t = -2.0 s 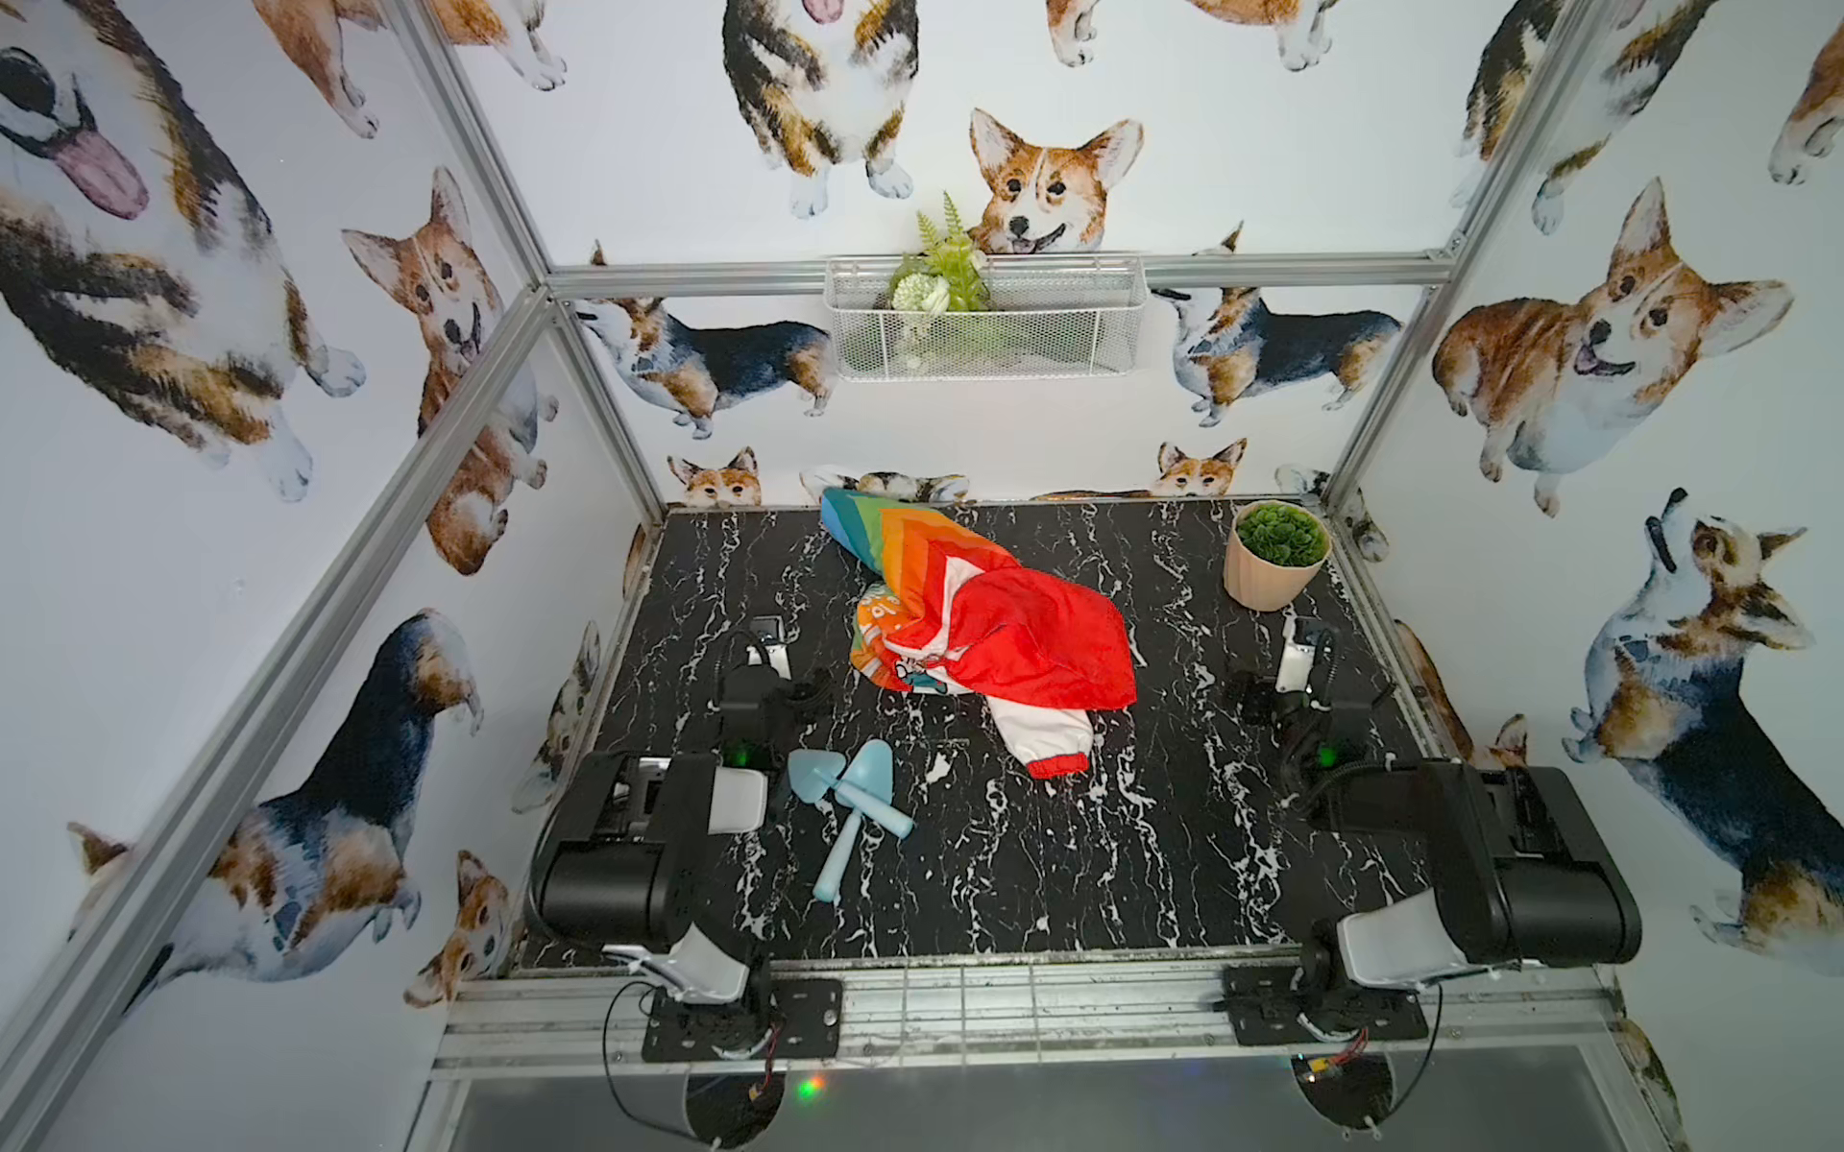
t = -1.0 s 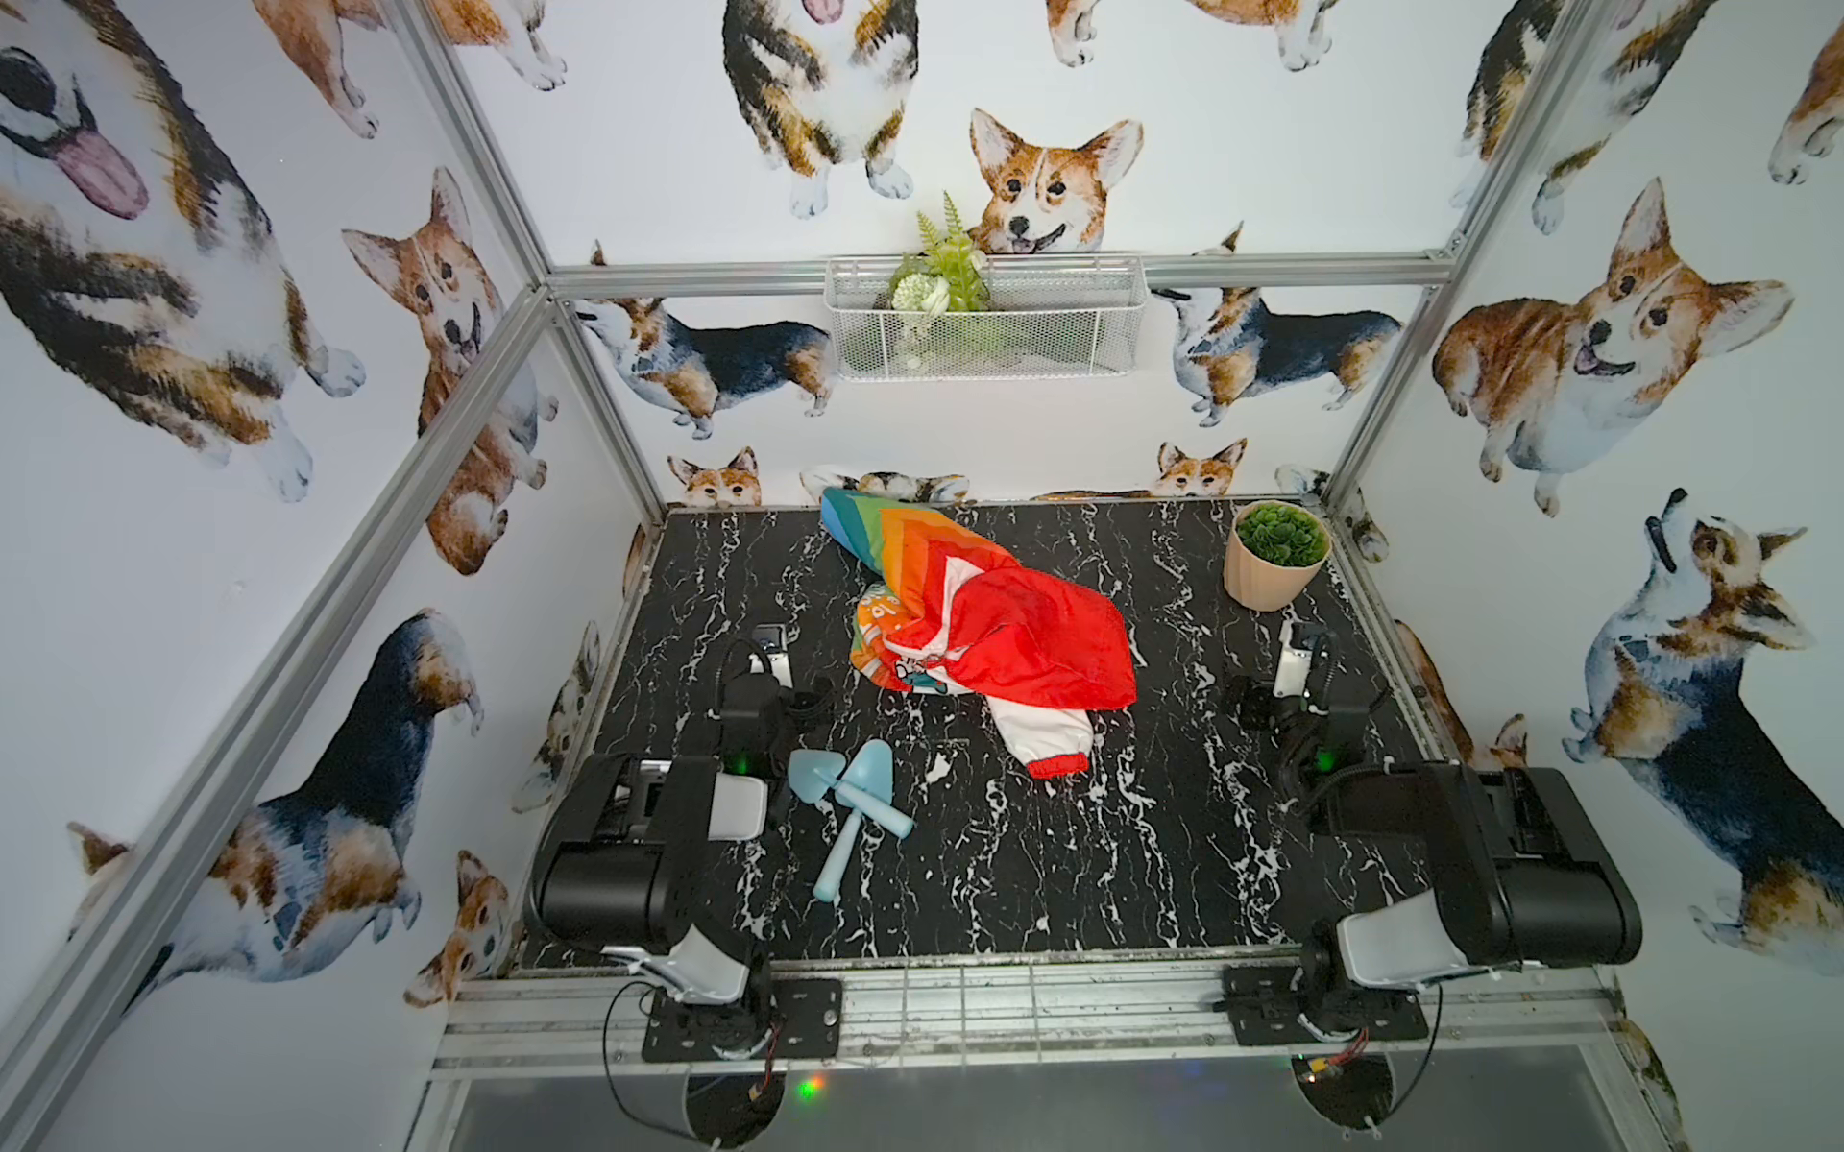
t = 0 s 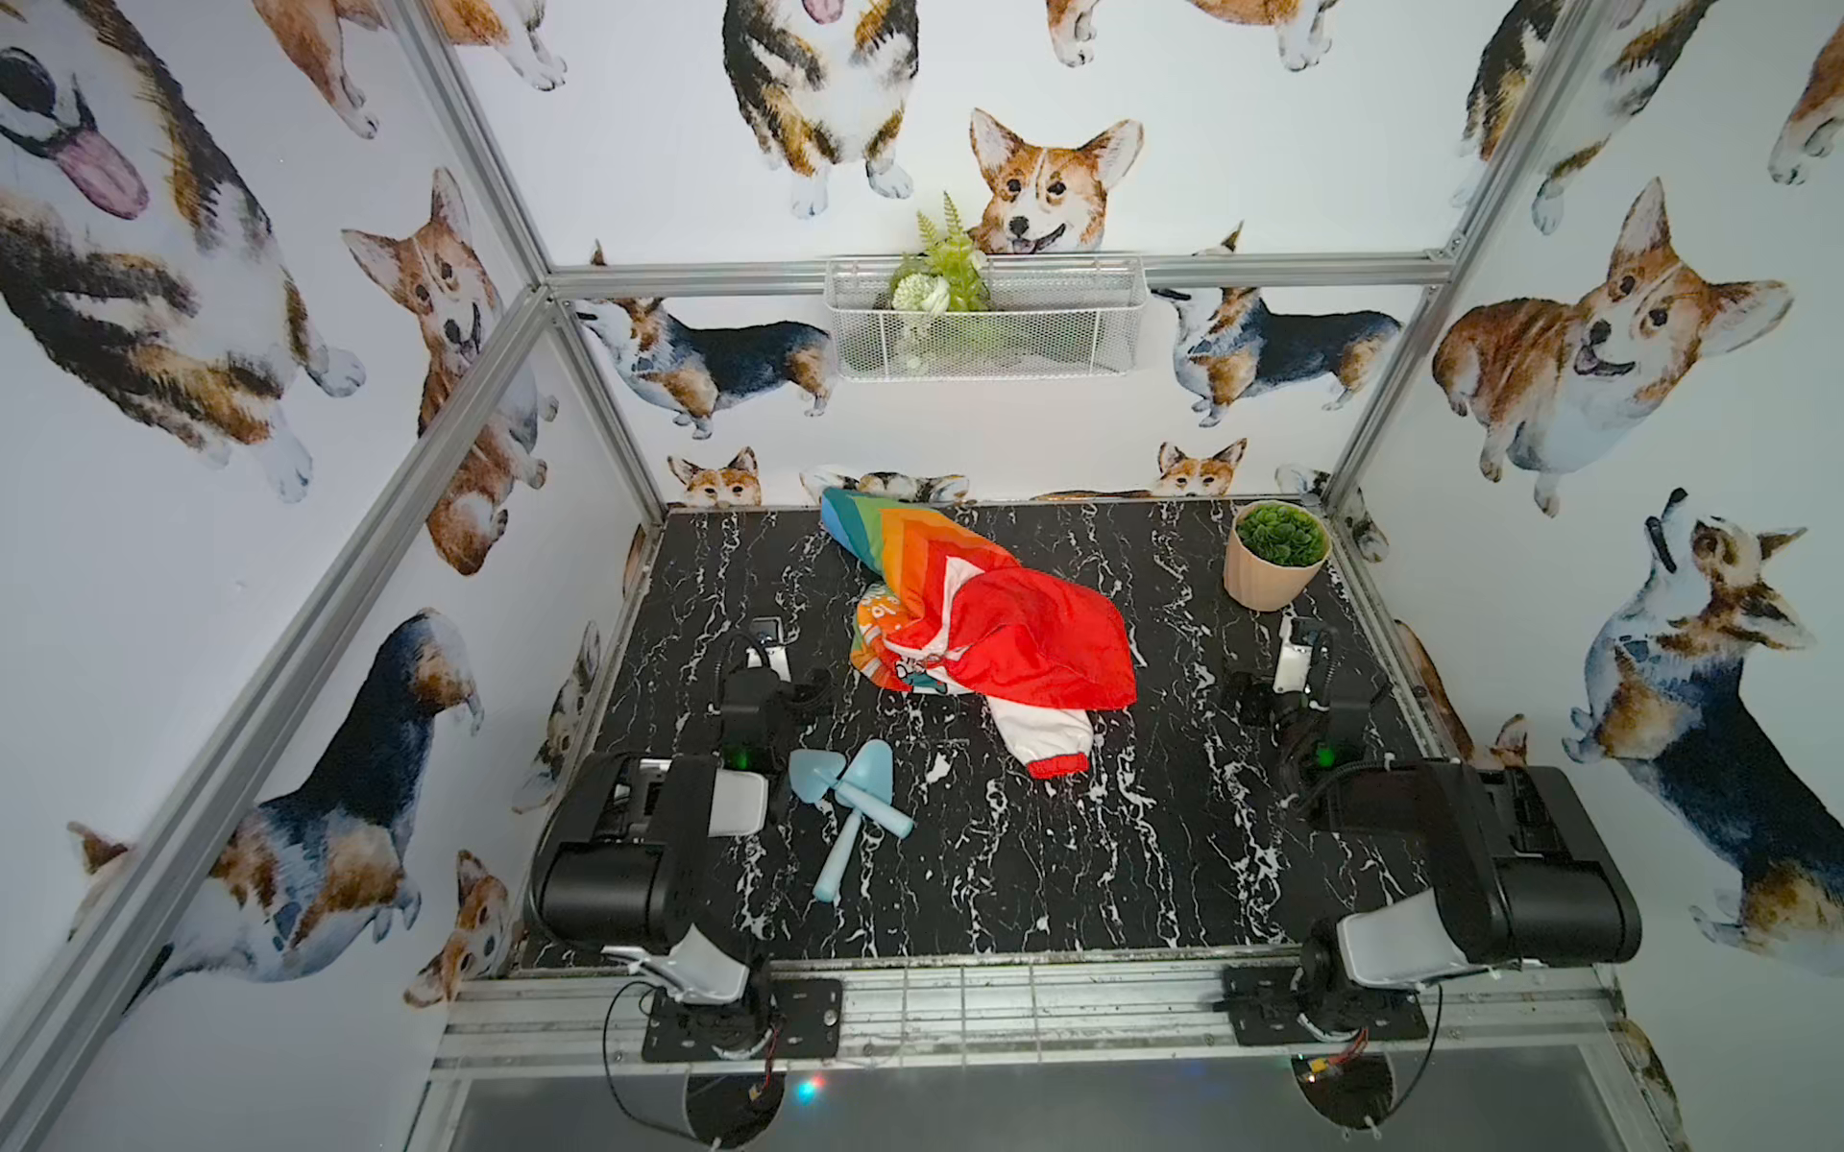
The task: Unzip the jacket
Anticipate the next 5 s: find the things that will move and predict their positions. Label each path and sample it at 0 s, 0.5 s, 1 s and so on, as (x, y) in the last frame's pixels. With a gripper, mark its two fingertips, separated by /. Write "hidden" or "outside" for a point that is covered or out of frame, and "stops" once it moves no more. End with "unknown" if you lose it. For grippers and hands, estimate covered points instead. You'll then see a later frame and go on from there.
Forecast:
robot's left gripper: (747, 662)/(816, 658) (747, 662)/(816, 658) (747, 662)/(816, 658) (747, 661)/(816, 658) (747, 672)/(816, 669) (764, 619)/(839, 618) (784, 678)/(853, 656) (830, 701)/(896, 684) (873, 693)/(934, 681) (876, 670)/(934, 654) (852, 666)/(905, 643)
robot's right gripper: (1223, 660)/(1289, 664) (1223, 660)/(1289, 664) (1223, 660)/(1289, 664) (1223, 660)/(1289, 664) (1223, 660)/(1289, 664) (1223, 660)/(1289, 664) (1220, 649)/(1288, 650) (1237, 618)/(1296, 646) (1118, 644)/(1151, 665) (1098, 630)/(1125, 648) (1106, 641)/(1108, 643)

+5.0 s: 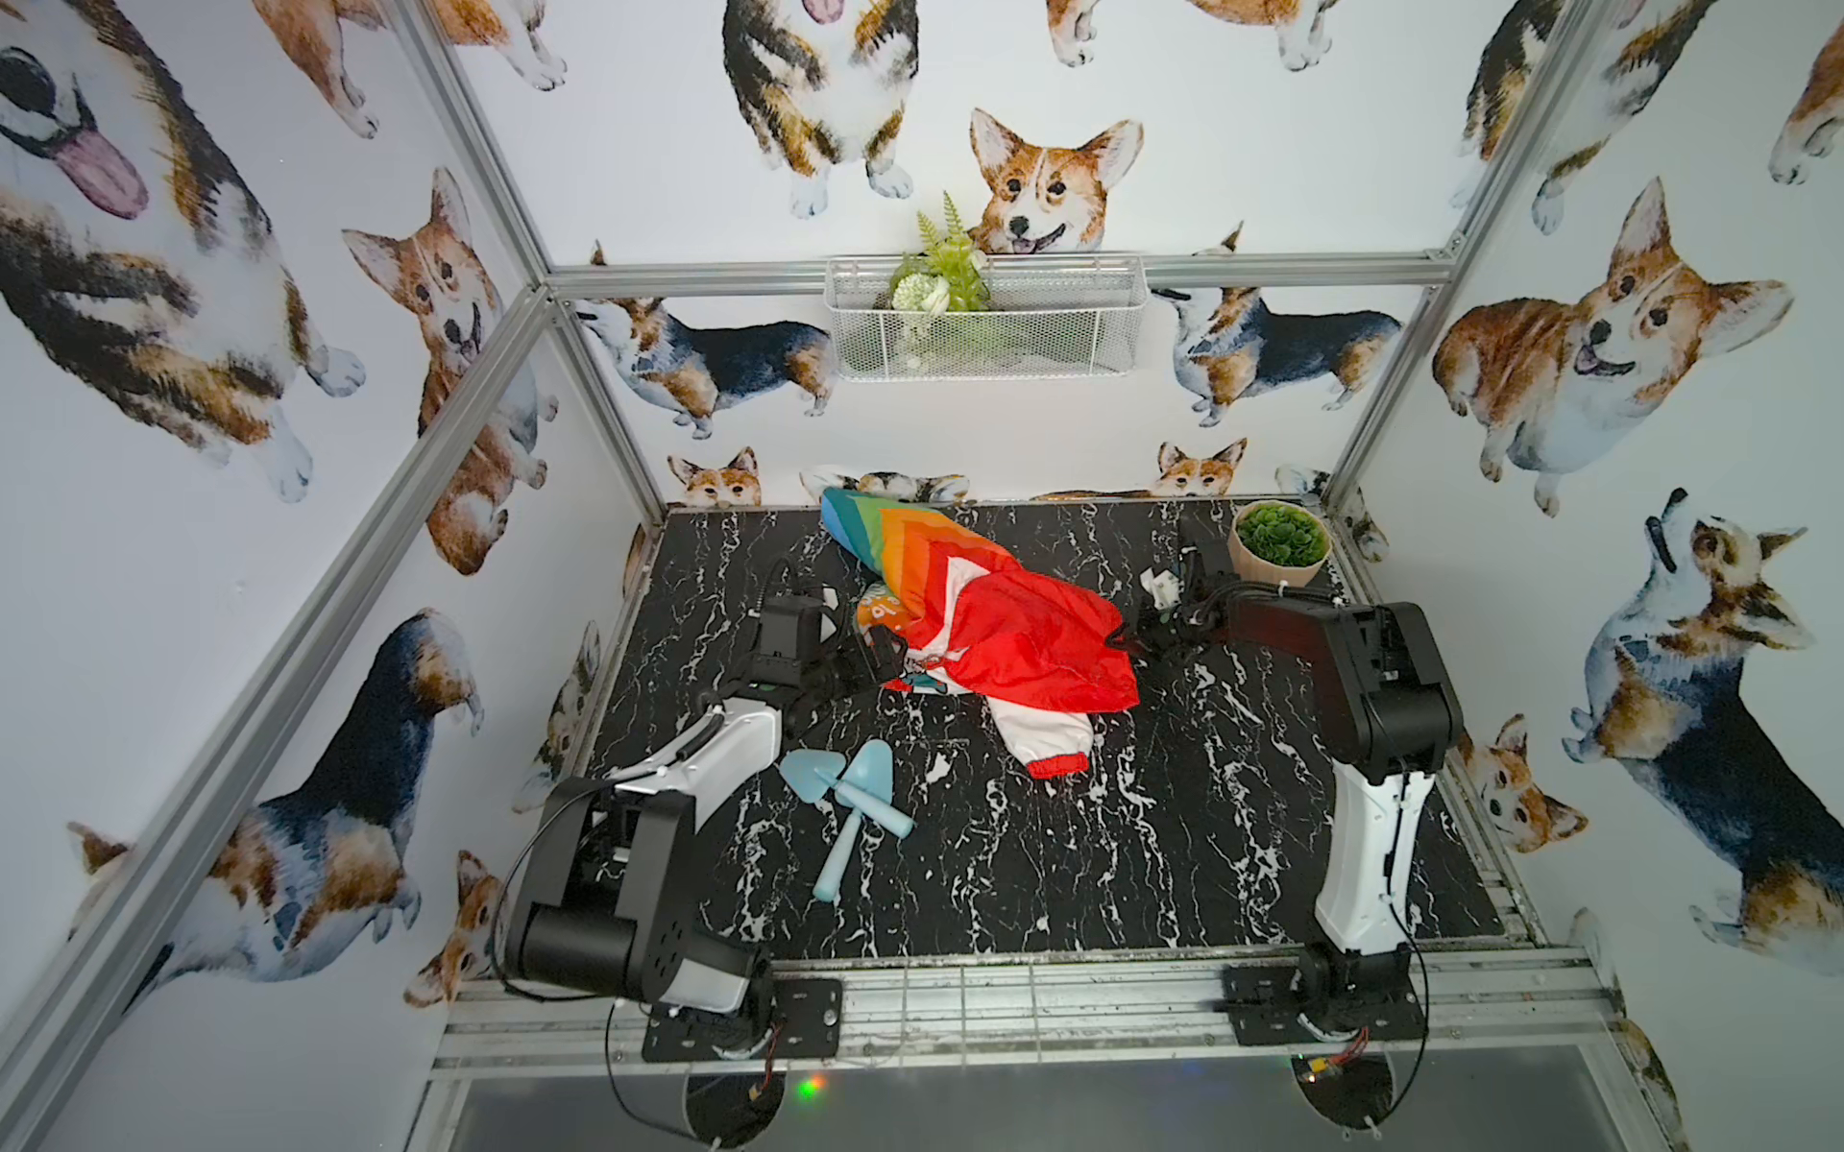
rainbow hooded jacket: (988, 625) (997, 616) (1105, 652) (1134, 673) (1115, 677) (1115, 677) (1111, 674) (1106, 671) (1113, 683) (1102, 687) (1095, 691)
robot's left gripper: (852, 666)/(905, 643) (829, 652)/(884, 629) (843, 630)/(898, 609) (933, 591)/(983, 577) (960, 583)/(1004, 562) (981, 576)/(1000, 562) (979, 526)/(980, 526) (928, 558)/(928, 558) (955, 679)/(979, 676) (820, 685)/(878, 663) (872, 728)/(899, 701)
robot's right gripper: (1106, 641)/(1108, 643) (1122, 582)/(1123, 582) (1279, 622)/(1279, 622) (1286, 676)/(1286, 676) (1221, 696)/(1221, 696) (1217, 697)/(1217, 697) (1233, 681)/(1233, 681) (1286, 610)/(1286, 610) (1269, 602)/(1270, 602) (1240, 620)/(1240, 620) (1223, 640)/(1223, 640)

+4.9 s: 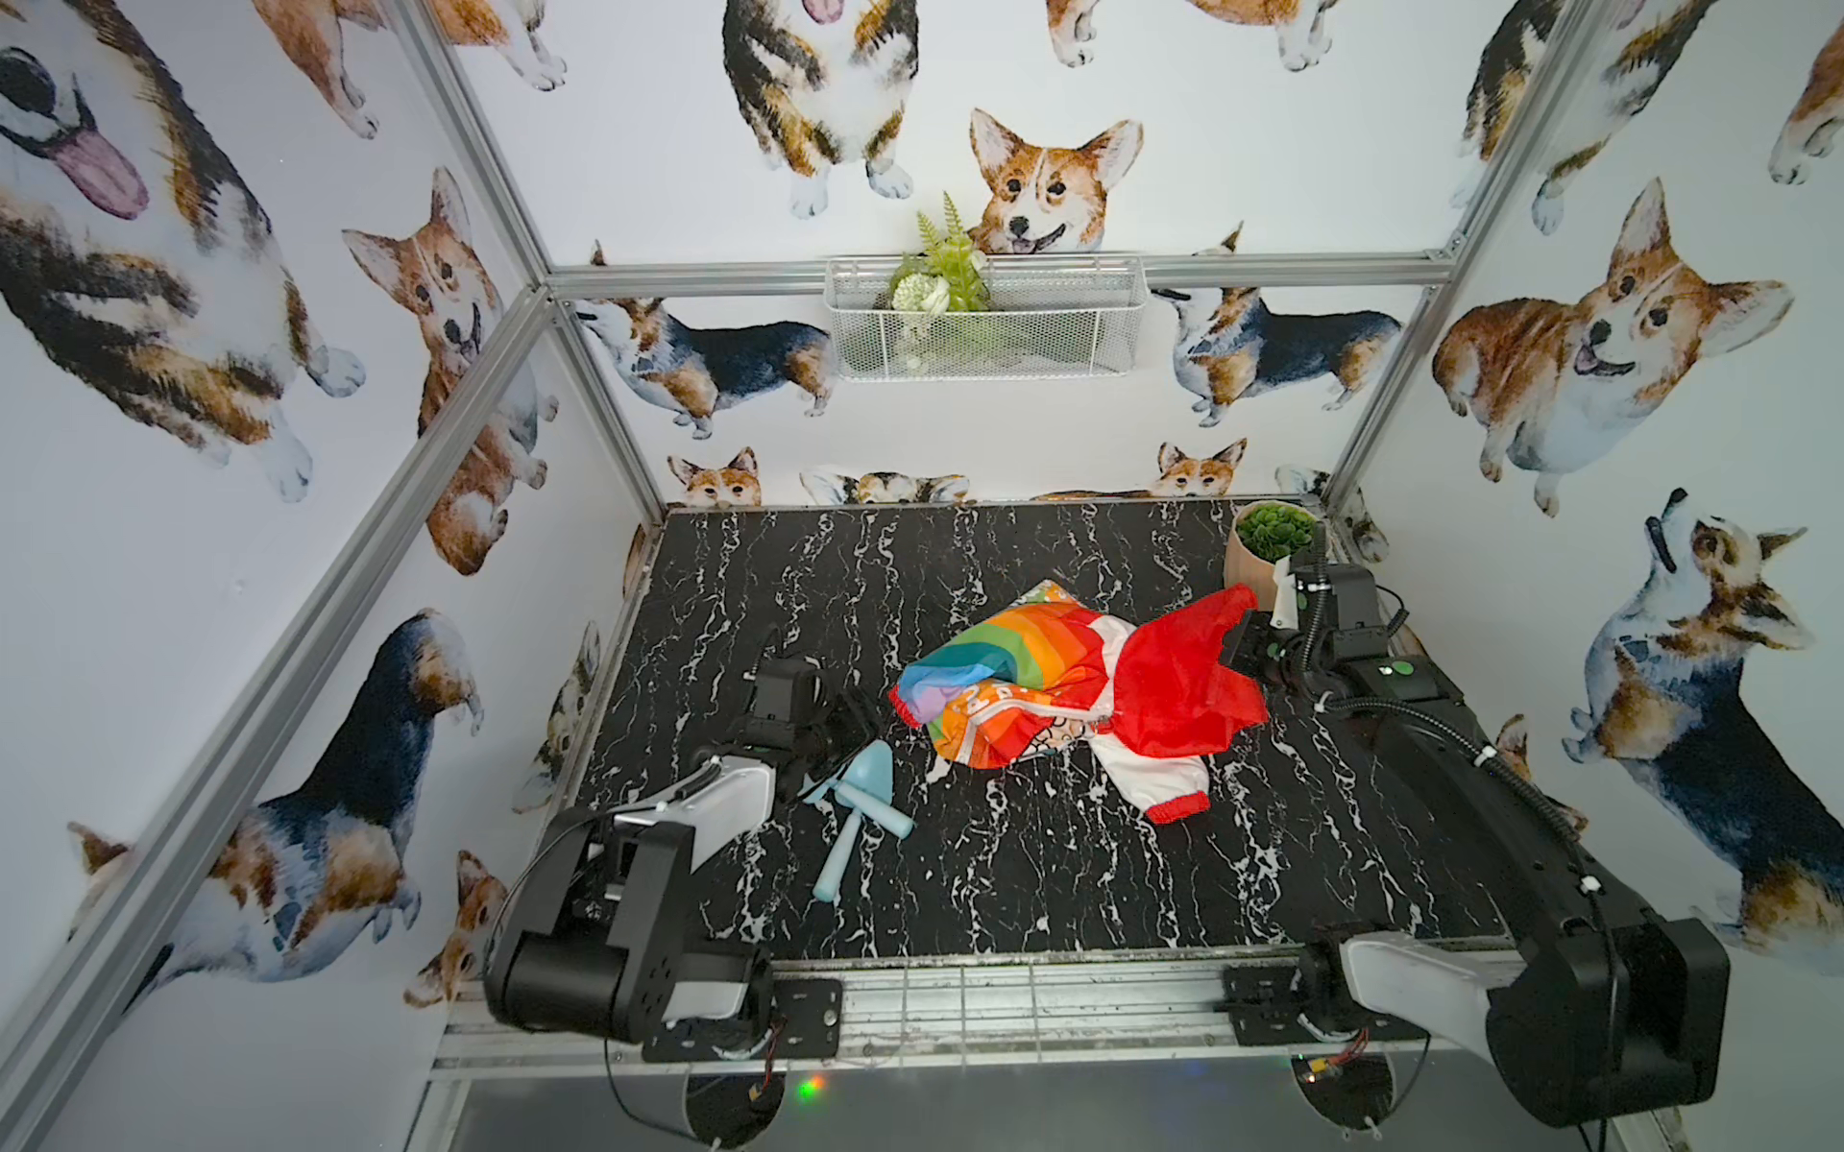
rainbow hooded jacket: (1095, 691) (1095, 691) (1091, 691) (1075, 660) (1078, 620) (1109, 594) (1144, 597) (1095, 650) (1008, 696) stops
robot's left gripper: (861, 733)/(891, 706) (895, 717)/(914, 690) (910, 684)/(912, 681) (863, 600)/(863, 600) (810, 551)/(810, 551) (787, 485)/(787, 485) (773, 500)/(774, 500) (781, 531)/(781, 531) (747, 638)/(747, 638) (691, 654)/(747, 609) (842, 609)/(900, 602)
robot's right gripper: (1224, 639)/(1224, 639) (1219, 645)/(1220, 645) (1217, 651)/(1217, 651) (1249, 593)/(1249, 593) (1316, 488)/(1316, 489) (1437, 371)/(1437, 371) (1593, 370)/(1593, 370) (1376, 363)/(1377, 363) (1063, 504)/(1063, 504) (1048, 495)/(1096, 498) (1123, 590)/(1156, 595)

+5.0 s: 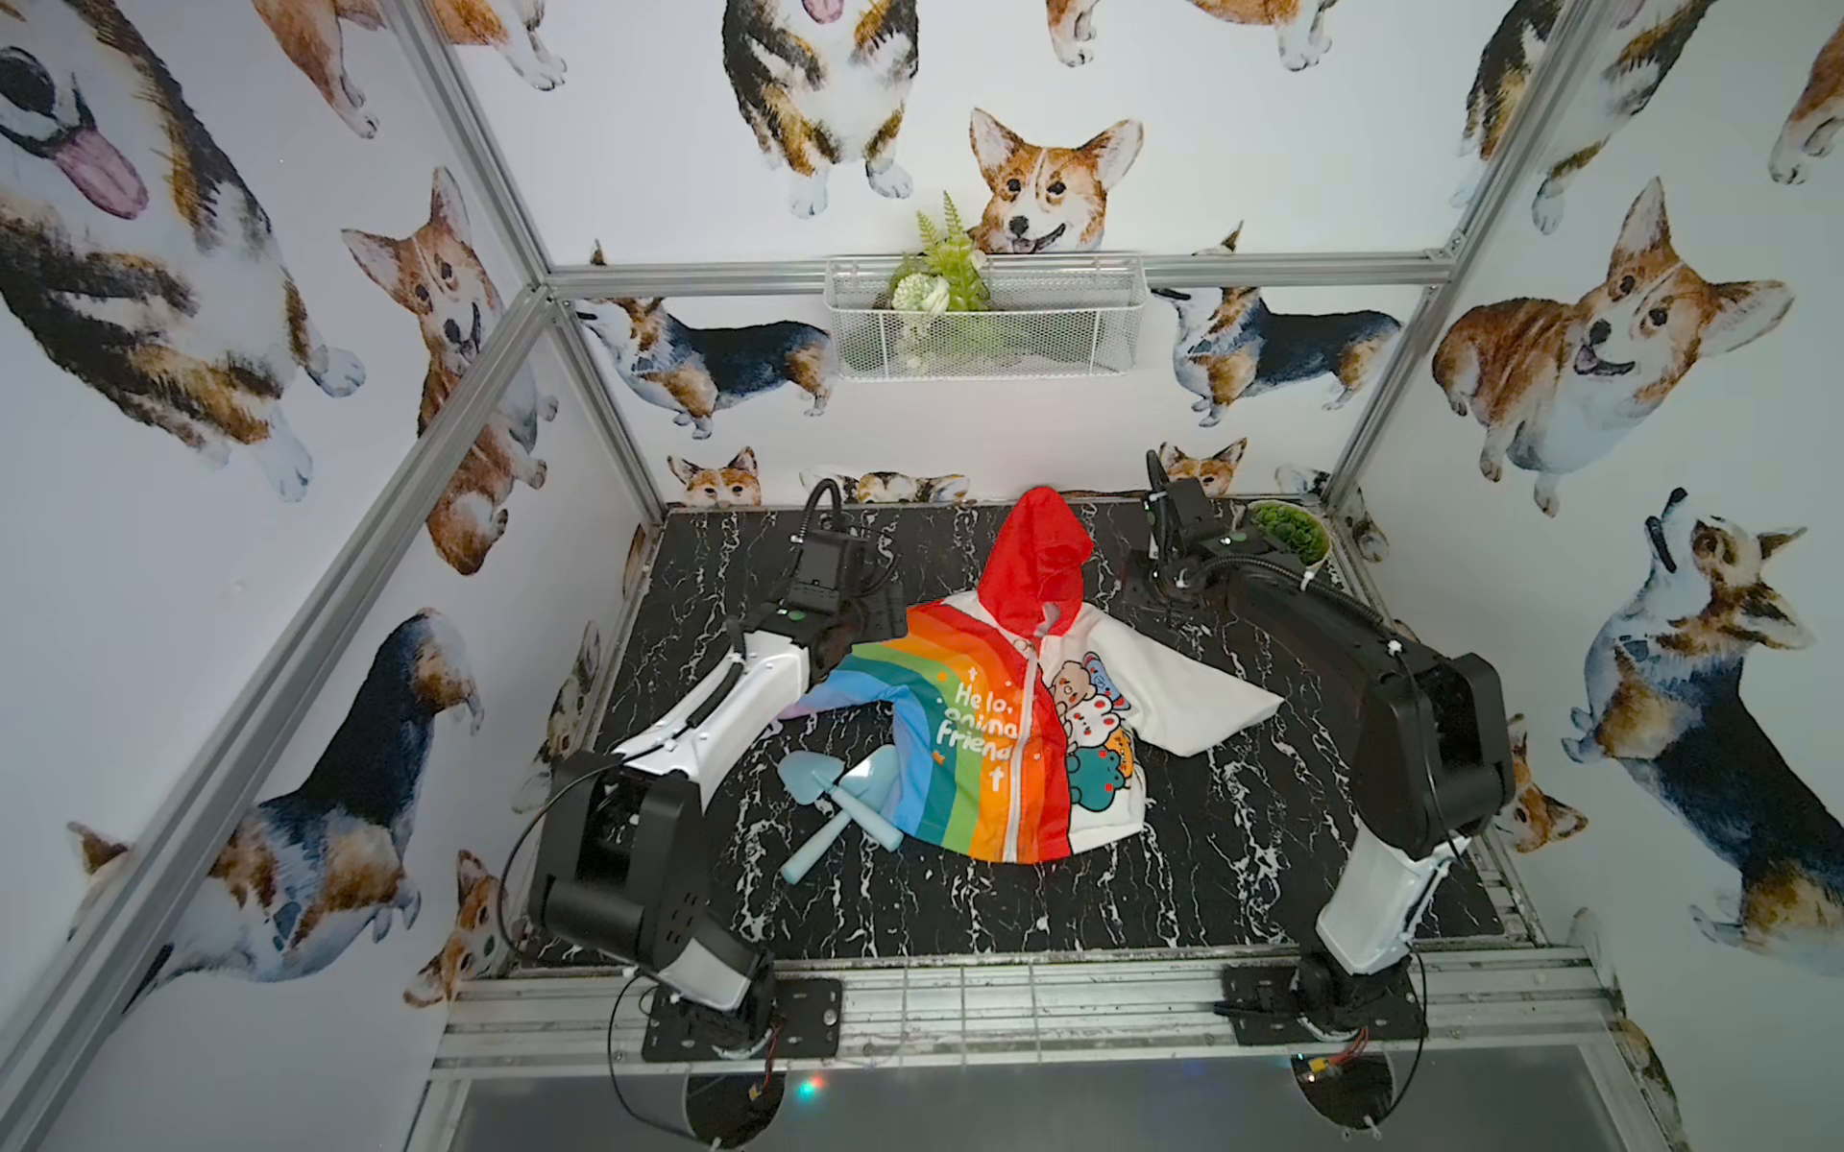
robot's left gripper: (842, 609)/(900, 602) (927, 649)/(974, 653) (837, 671)/(887, 657) (813, 686)/(854, 661) (816, 681)/(856, 655) (816, 679)/(856, 653) (818, 676)/(859, 651) (742, 698)/(787, 666) (745, 710)/(788, 677) stops
robot's right gripper: (1123, 590)/(1156, 595) (1206, 696)/(1236, 711) (1244, 701)/(1284, 736) (1218, 686)/(1239, 708) (1242, 672)/(1244, 673) (1168, 680)/(1182, 678) (1164, 665)/(1196, 672) (1185, 681)/(1210, 698) (1176, 679)/(1191, 695) (1190, 674)/(1206, 690) (1169, 684)/(1184, 698)

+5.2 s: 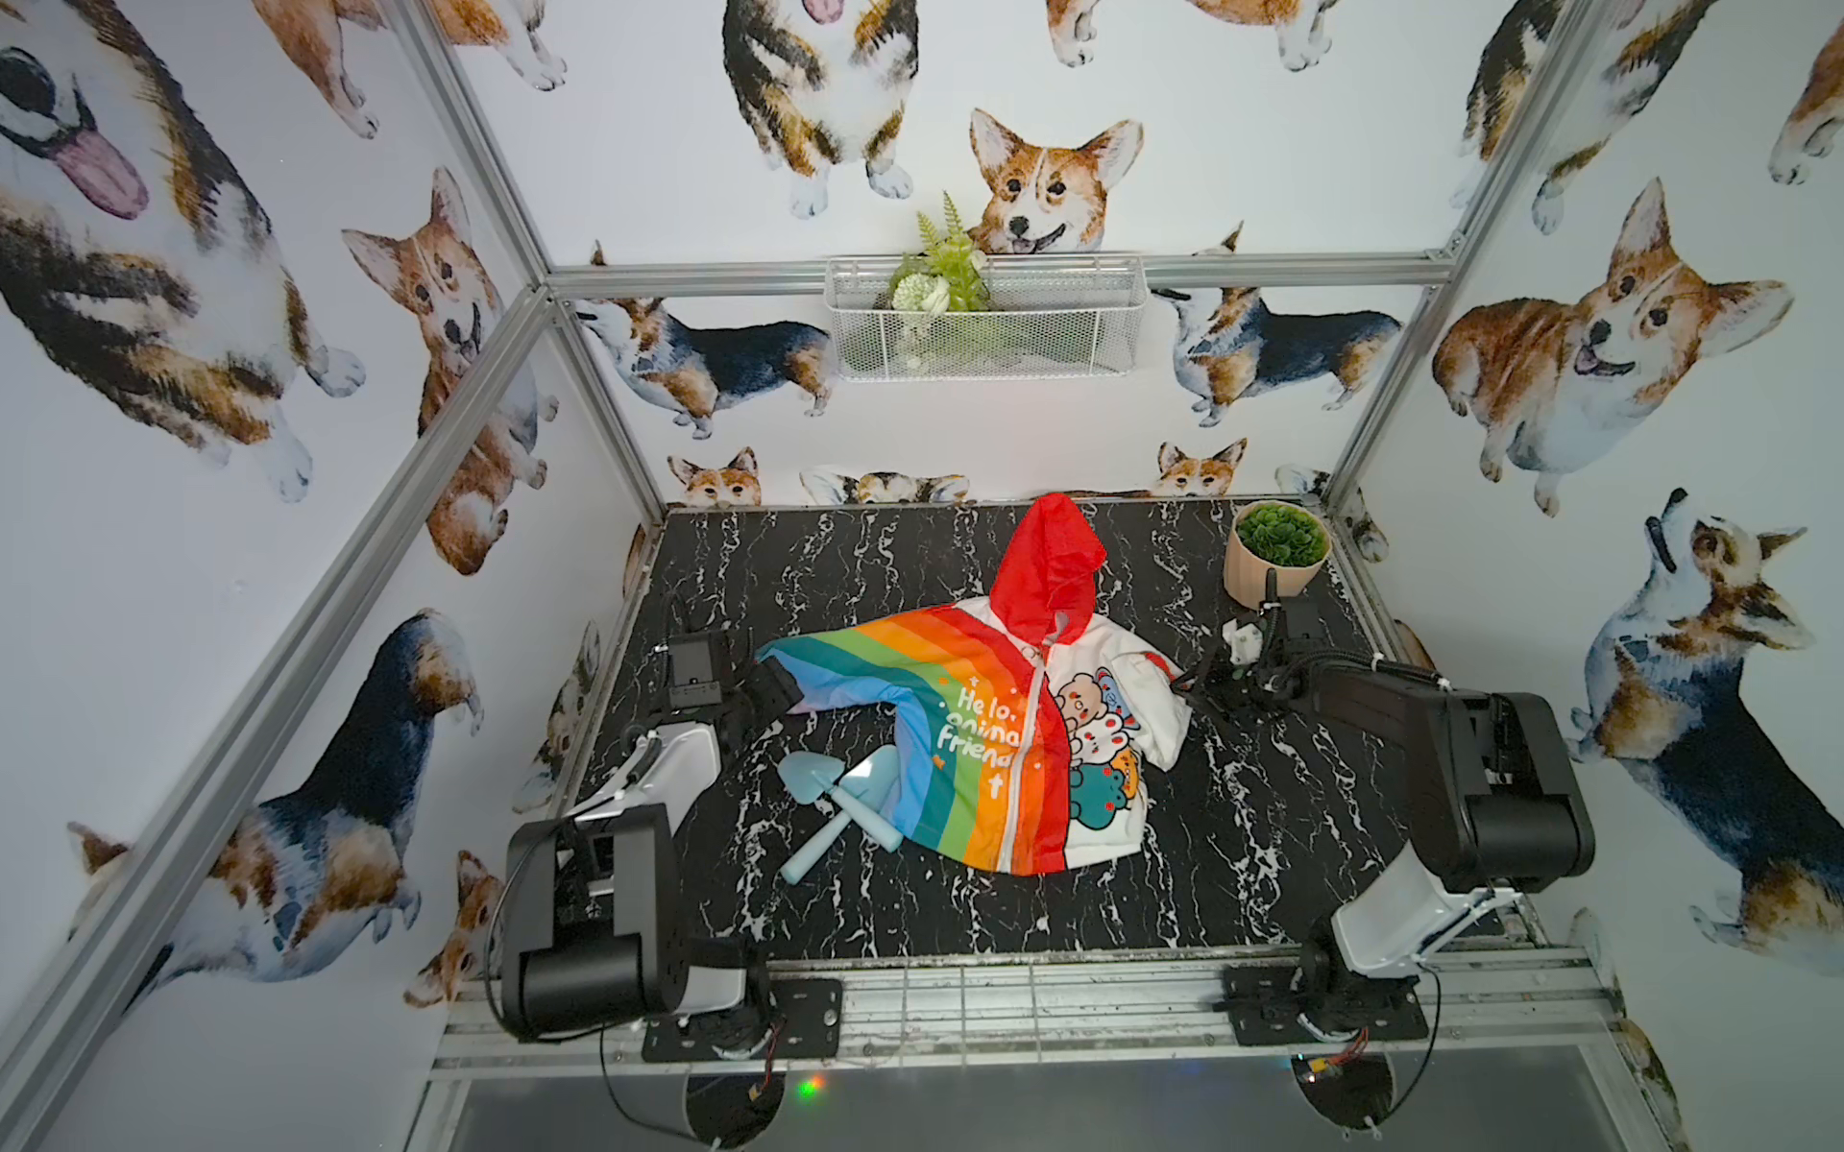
rainbow hooded jacket: (997, 708) (1010, 707) (1027, 706) (1029, 708) (1025, 709) (1010, 711) (1000, 706) (1000, 706) (1007, 704) (1020, 701) (1034, 698)
robot's left gripper: (751, 710)/(794, 677) (745, 708)/(790, 672) (728, 721)/(779, 678) (739, 700)/(776, 668) (750, 682)/(765, 670) (733, 699)/(735, 698) (730, 701)/(732, 699) (730, 701)/(732, 699) (757, 685)/(758, 683) (759, 664)/(761, 662) (755, 635)/(757, 634)
robot's right gripper: (1171, 686)/(1180, 696) (1213, 667)/(1214, 667) (1308, 713)/(1332, 737) (1290, 693)/(1336, 729) (1298, 713)/(1337, 746) (1301, 730)/(1334, 759) (1267, 714)/(1312, 747) (1267, 728)/(1301, 752) (1292, 725)/(1293, 726) (1319, 691)/(1320, 692) (1355, 656)/(1356, 657)

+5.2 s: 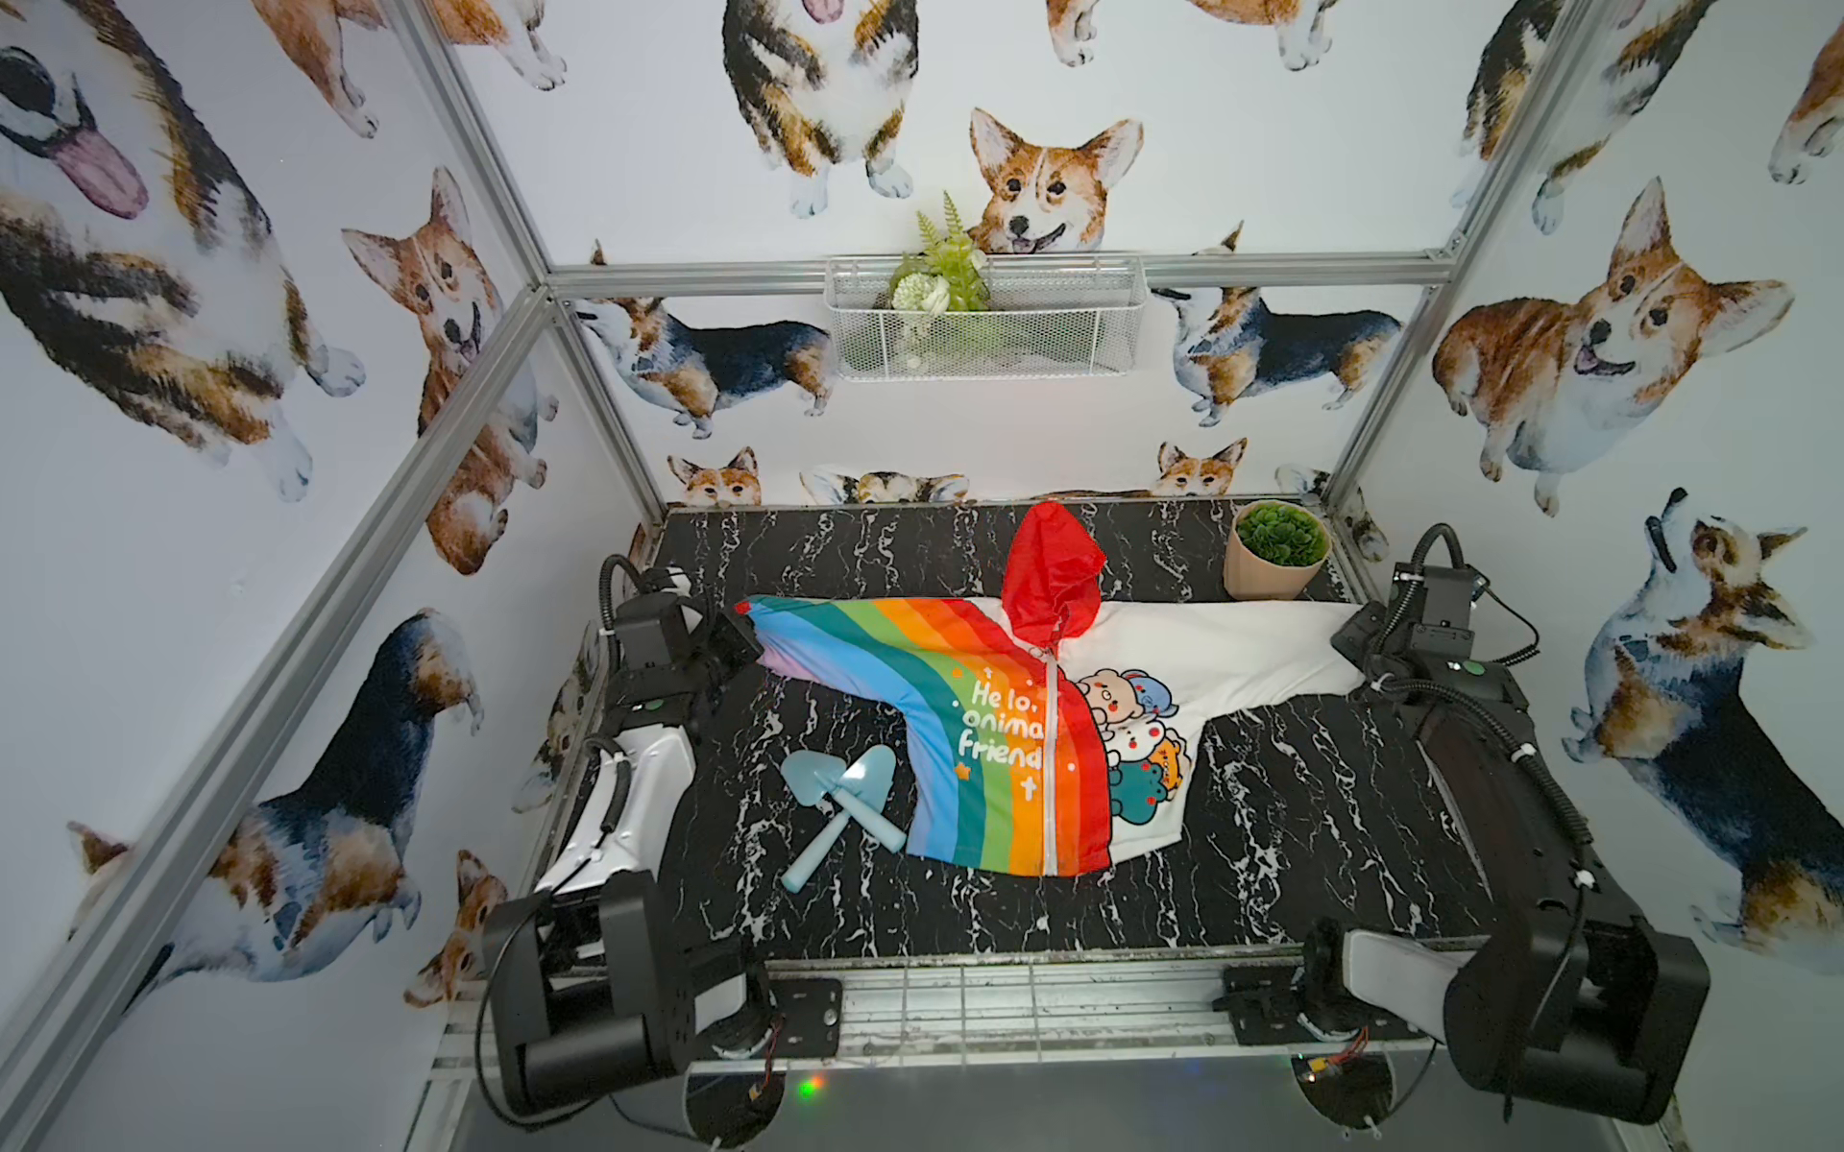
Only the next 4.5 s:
rainbow hooded jacket: (1040, 697) (1038, 706) (1037, 708) (1037, 708) (1037, 708) (1037, 706) (1044, 711) (1053, 727) (1055, 743) (1055, 743)
robot's left gripper: (748, 621)/(749, 620) (734, 645)/(767, 616) (819, 672)/(873, 656) (911, 810)/(943, 812) (894, 830)/(940, 830) (925, 827)/(930, 827) (936, 780)/(936, 780) (877, 794)/(945, 794) (940, 775)/(959, 776) (989, 770)/(989, 770)
robot's right gripper: (1369, 639)/(1370, 640) (1306, 629)/(1340, 654) (1249, 676)/(1298, 704) (1181, 786)/(1225, 803) (1153, 820)/(1194, 834) (1148, 818)/(1159, 822) (1182, 774)/(1182, 774) (1188, 790)/(1240, 806) (1209, 804)/(1250, 818) (1183, 804)/(1193, 808)

